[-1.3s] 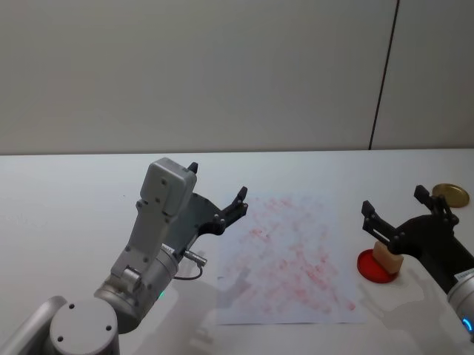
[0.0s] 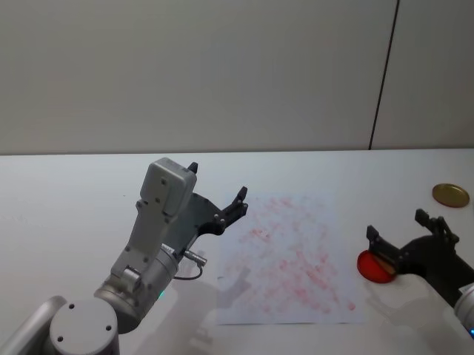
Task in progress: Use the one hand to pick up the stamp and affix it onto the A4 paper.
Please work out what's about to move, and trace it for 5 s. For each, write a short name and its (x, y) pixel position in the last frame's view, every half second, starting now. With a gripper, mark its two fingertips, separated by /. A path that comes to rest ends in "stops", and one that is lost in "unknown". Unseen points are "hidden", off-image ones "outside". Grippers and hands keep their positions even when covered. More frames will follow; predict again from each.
wooden block stamp: (387, 256) (387, 256) (387, 256) (386, 255) (378, 251) (364, 243) (332, 253) (312, 272) (306, 283) (304, 292) (305, 292)
robot's right gripper: (367, 230)/(412, 214) (369, 251)/(411, 234) (367, 259)/(404, 244) (373, 257)/(392, 250) (378, 252)/(388, 248) (362, 244)/(371, 239) (325, 253)/(334, 247) (305, 276)/(313, 269) (298, 292)/(306, 285) (298, 299)/(306, 291) (300, 299)/(307, 292)

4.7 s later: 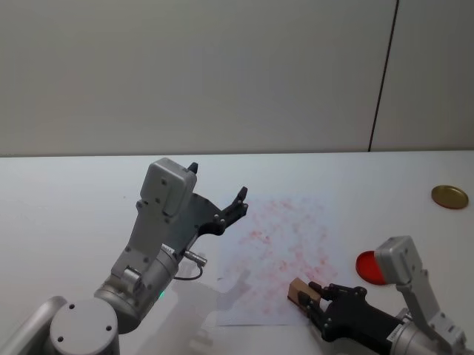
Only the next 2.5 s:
wooden block stamp: (304, 294) (311, 282) (334, 247) (351, 250) (367, 252) (381, 254)
robot's right gripper: (299, 300)/(306, 292) (304, 287)/(312, 280) (335, 244)/(344, 239) (363, 238)/(372, 232) (372, 250)/(381, 244) (374, 257)/(383, 252)

